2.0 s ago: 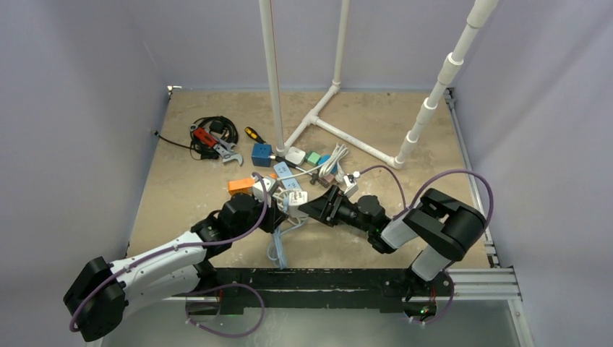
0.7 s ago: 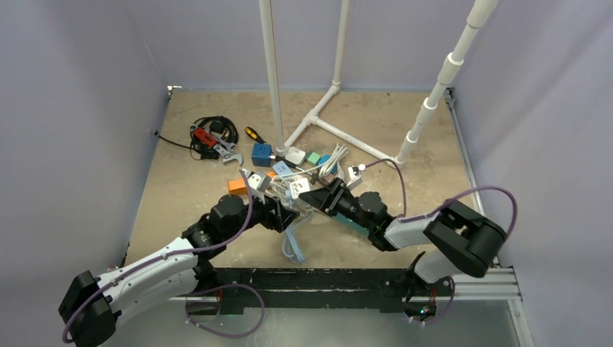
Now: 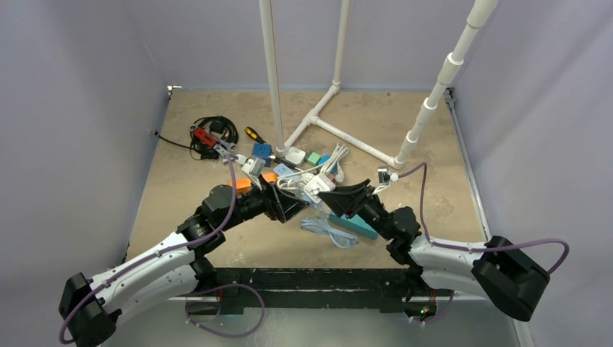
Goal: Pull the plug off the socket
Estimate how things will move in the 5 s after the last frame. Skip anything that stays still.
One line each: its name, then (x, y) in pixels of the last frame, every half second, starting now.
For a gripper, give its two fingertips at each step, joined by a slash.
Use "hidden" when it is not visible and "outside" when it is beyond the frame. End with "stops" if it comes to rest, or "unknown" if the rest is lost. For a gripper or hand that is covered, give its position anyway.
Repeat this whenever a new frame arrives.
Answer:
white cube socket: (319, 188) (320, 189) (321, 192) (322, 195) (327, 195) (329, 196) (329, 198) (329, 199) (329, 201) stops
coiled white cord: (295, 183) (298, 184) (300, 186) (302, 189) (305, 190) (308, 189) stops
teal power strip: (353, 224) (355, 226) (356, 228) (358, 229) (361, 230) stops
light blue cable bundle: (329, 231) (331, 232) (333, 235) (333, 238) (338, 238) (338, 240) (334, 243) (331, 245) stops
robot's left gripper: (296, 195)/(308, 203) (308, 204)/(316, 209) (320, 208)/(322, 210) (318, 214)/(318, 214) (320, 212)/(325, 218) (327, 211)/(334, 215) (335, 209)/(336, 209) (329, 213)/(330, 213) (318, 217)/(320, 218) (311, 224)/(312, 226) (306, 225)/(308, 227)
robot's right gripper: (320, 191)/(325, 187) (322, 193)/(326, 187) (322, 193)/(326, 187) (323, 199)/(327, 194) (329, 200)/(334, 194) (330, 198)/(335, 193) (334, 194)/(339, 190) (335, 202)/(340, 198) (327, 214)/(332, 209) (322, 217)/(328, 210) (316, 220)/(324, 209)

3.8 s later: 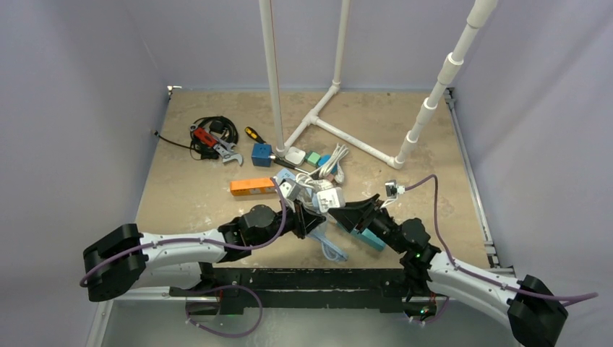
white cube socket: (329, 200) (329, 203) (329, 205) (329, 207) (329, 209) (329, 211) (329, 214) (329, 216) (329, 218) stops
coiled white cord: (312, 184) (312, 186) (312, 188) (312, 191) (312, 193) (312, 195) (312, 197) (312, 200) (312, 202) stops
robot's left gripper: (323, 214)/(324, 216) (315, 220)/(316, 222) (308, 226)/(309, 228) (305, 225)/(306, 227) (305, 226)/(306, 228) (305, 225)/(306, 227) (306, 221)/(307, 223) (309, 218)/(310, 220) (307, 218)/(314, 234) (315, 224)/(320, 236) (316, 226)/(321, 236)
robot's right gripper: (330, 208)/(336, 203) (324, 219)/(330, 213) (319, 216)/(325, 209) (316, 216)/(322, 210) (314, 211)/(320, 207) (310, 211)/(315, 208) (315, 210)/(319, 207) (320, 209)/(325, 205) (326, 214)/(330, 204) (325, 219)/(328, 207) (325, 222)/(327, 209)

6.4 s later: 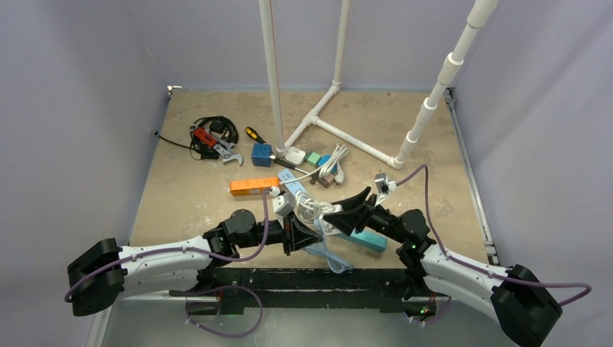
robot's left gripper: (322, 237)/(322, 238) (321, 231)/(323, 240) (319, 231)/(322, 242) (318, 226)/(322, 240) (325, 232)/(327, 241) (324, 229)/(326, 238) (319, 228)/(322, 237) (316, 223)/(319, 231) (315, 228)/(318, 235) (319, 232)/(321, 247) (321, 229)/(323, 243)
robot's right gripper: (324, 214)/(328, 204) (325, 222)/(327, 210) (326, 224)/(327, 211) (327, 226)/(327, 213) (328, 227)/(327, 213) (329, 221)/(330, 209) (327, 227)/(328, 214) (328, 216)/(331, 205) (327, 218)/(330, 206) (326, 226)/(326, 211) (324, 227)/(325, 212)

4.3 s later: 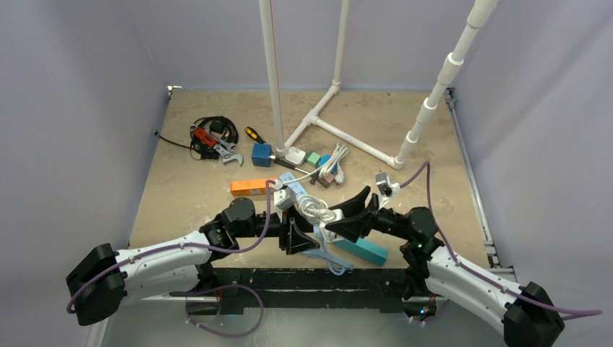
white cube socket: (331, 225) (330, 224) (328, 223) (326, 221) (325, 220) (323, 219) (321, 218) (320, 216) (318, 215) stops
coiled white cord: (314, 208) (313, 207) (312, 206) (311, 204) (310, 203) (309, 202) (308, 201) (307, 200) stops
light blue cable bundle: (329, 260) (326, 259) (324, 259) (322, 259) (320, 258) (318, 258) (316, 258) (314, 258) (312, 257) stops
robot's left gripper: (317, 230)/(320, 244) (321, 229)/(323, 245) (321, 233)/(322, 241) (317, 229)/(320, 237) (316, 227)/(316, 228) (320, 223)/(324, 237) (324, 221)/(328, 229) (318, 222)/(319, 223) (318, 221)/(324, 229) (322, 220)/(323, 222) (306, 221)/(307, 222)
robot's right gripper: (326, 224)/(327, 210) (325, 226)/(325, 211) (322, 227)/(323, 212) (321, 226)/(322, 211) (320, 213)/(325, 200) (323, 211)/(328, 199) (324, 210)/(328, 198) (324, 210)/(328, 198) (321, 211)/(325, 200) (322, 205)/(328, 195) (315, 203)/(328, 193)

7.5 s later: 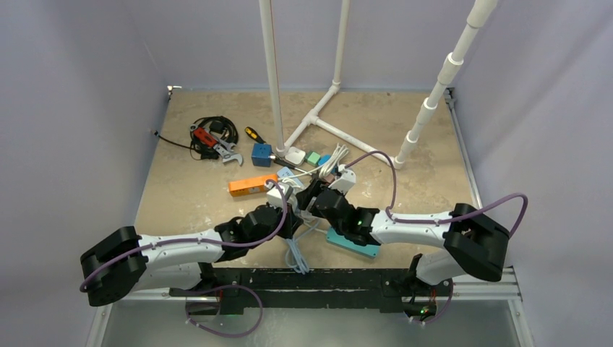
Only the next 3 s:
robot's right gripper: (298, 194)/(316, 199) (301, 195)/(319, 197) (307, 193)/(324, 198) (309, 191)/(324, 194) (324, 186)/(326, 186) (310, 190)/(323, 194) (305, 197)/(322, 203)

